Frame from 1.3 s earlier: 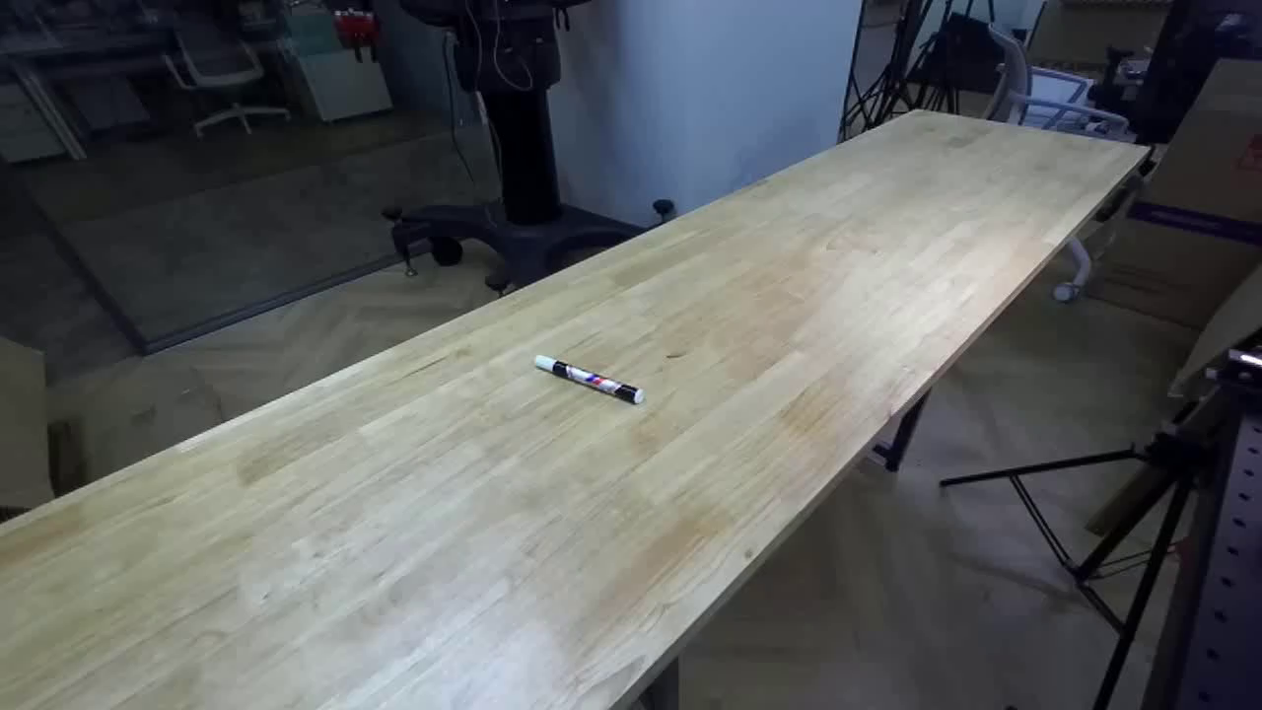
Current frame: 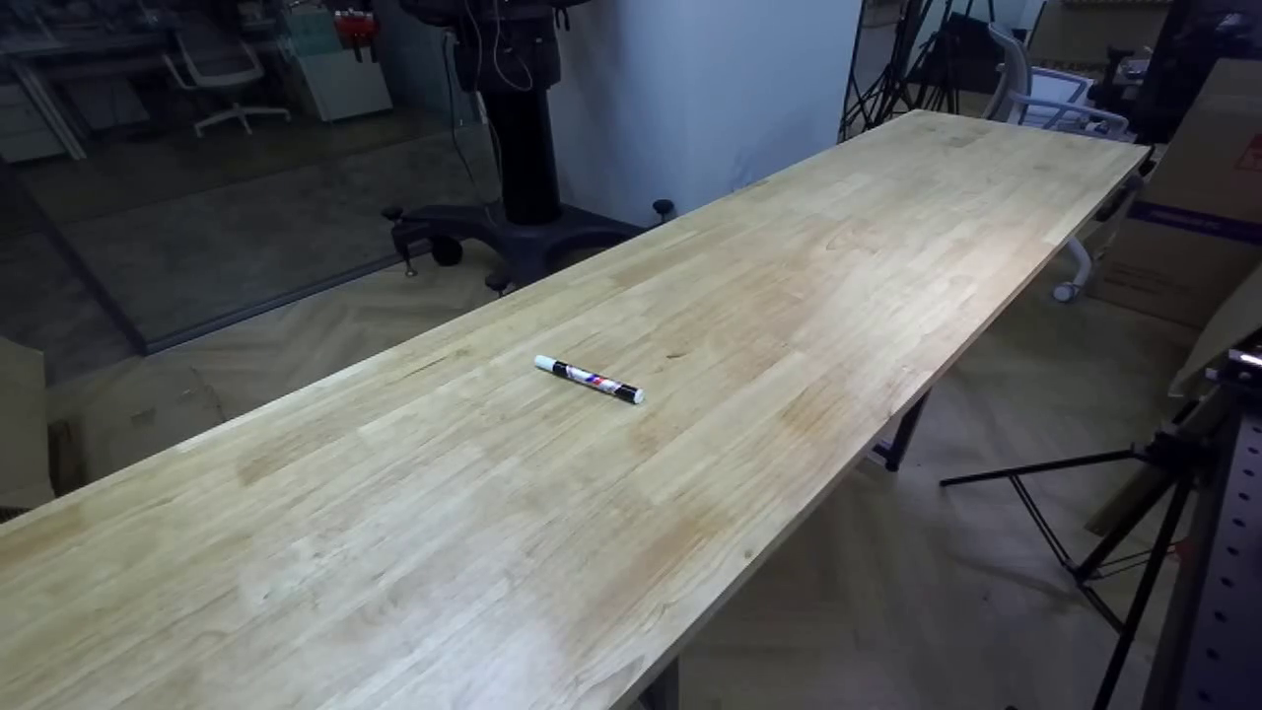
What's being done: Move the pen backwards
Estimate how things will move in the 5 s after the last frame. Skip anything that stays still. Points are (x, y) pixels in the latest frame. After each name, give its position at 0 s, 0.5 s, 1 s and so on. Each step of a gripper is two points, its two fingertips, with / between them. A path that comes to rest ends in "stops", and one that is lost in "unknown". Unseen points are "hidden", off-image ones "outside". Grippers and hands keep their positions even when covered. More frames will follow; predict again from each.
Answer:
black two-finger robot gripper: outside outside (801, 138)/(850, 89) (765, 153)/(814, 101) (689, 189)/(736, 132) (631, 262)/(686, 219) (621, 286)/(675, 244) (618, 343)/(665, 302) (596, 375)/(633, 329) (570, 384)/(596, 348) (568, 377)/(586, 353)

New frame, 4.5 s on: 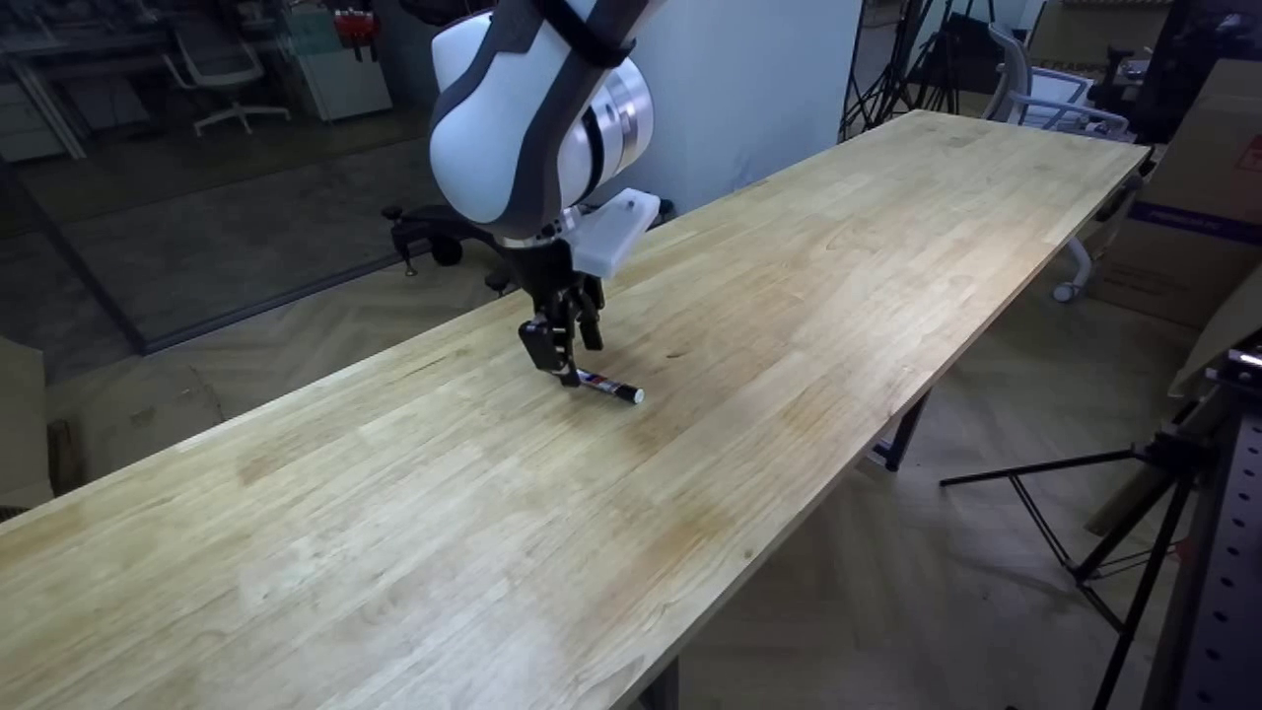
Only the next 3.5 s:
black and white marker pen: (590, 379) (590, 374) (590, 369) (623, 352) (713, 368) (735, 378) (745, 387) (753, 394)
black two-finger robot gripper: (568, 385)/(594, 349) (568, 376)/(585, 354) (568, 368)/(577, 358) (601, 345)/(611, 337) (691, 354)/(705, 347) (700, 352)/(733, 339) (696, 349)/(751, 328) (692, 347)/(765, 319)

